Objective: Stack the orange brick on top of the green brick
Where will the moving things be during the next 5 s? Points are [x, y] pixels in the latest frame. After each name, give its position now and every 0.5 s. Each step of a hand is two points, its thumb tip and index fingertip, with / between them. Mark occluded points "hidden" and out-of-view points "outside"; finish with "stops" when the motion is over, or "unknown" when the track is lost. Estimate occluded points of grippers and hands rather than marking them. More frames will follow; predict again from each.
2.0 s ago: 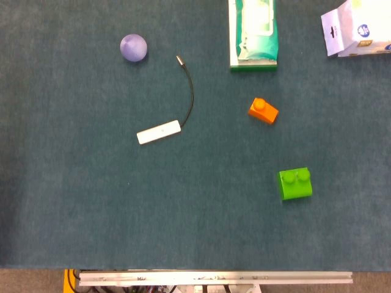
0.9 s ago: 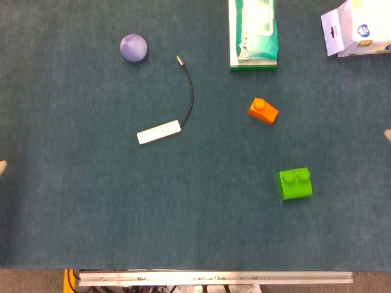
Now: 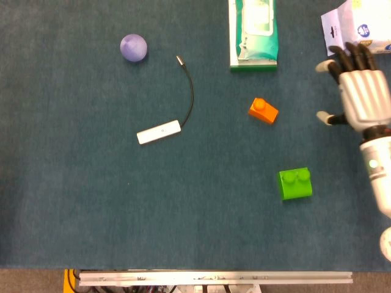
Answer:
orange brick: [263, 110] [263, 110] [263, 110] [263, 110] [263, 110] [263, 110] [263, 110] [263, 110] [263, 110] [267, 108] [271, 106]
right robot hand: [318, 114]/[318, 69] [297, 124]/[287, 84] [284, 132]/[273, 99] [282, 134]/[271, 112] [281, 125]/[275, 122] [280, 129]/[276, 129] [279, 126]/[274, 125] [273, 123]/[267, 120] [270, 122]/[263, 115] [275, 119]/[268, 112] [281, 119]/[275, 113]

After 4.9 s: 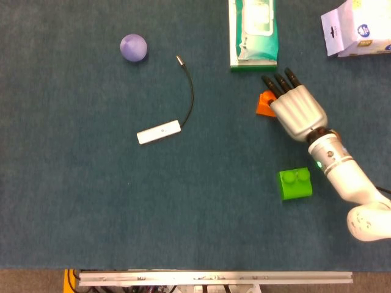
right robot hand: [282, 117]/[275, 109] [280, 127]/[273, 126] [284, 124]/[276, 123] [281, 122]/[279, 101] [281, 115]/[280, 93] [277, 120]/[277, 98] [282, 118]/[281, 95] [278, 119]/[277, 97] [275, 119]/[275, 98] [273, 119]/[273, 99] [272, 118]/[272, 99]

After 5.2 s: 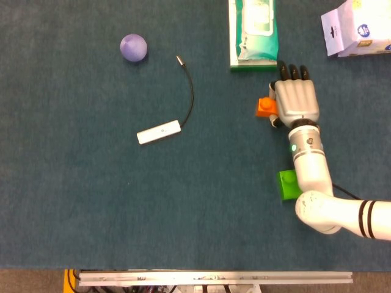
orange brick: [271, 107] [279, 107] [309, 129] [304, 158] [299, 168] [301, 173] stops
right robot hand: [272, 117]/[272, 99] [283, 117]/[282, 98] [315, 139]/[312, 118] [311, 167]/[305, 147] [307, 177]/[300, 158] [308, 181]/[302, 162] [308, 183]/[303, 165] [307, 185]/[302, 166] [308, 186]/[301, 167] [309, 185]/[301, 166] [309, 184]/[299, 165]

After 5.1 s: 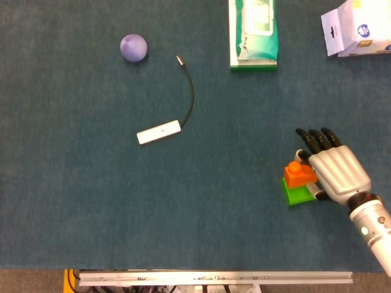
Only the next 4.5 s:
right robot hand: [309, 184]/[298, 164] [309, 188]/[298, 167] [313, 195]/[300, 172] [313, 193]/[299, 171] [312, 199]/[298, 176] [315, 201]/[302, 179] [316, 202]/[302, 179] [318, 204]/[304, 181] [326, 194]/[312, 170] [360, 162]/[350, 135]

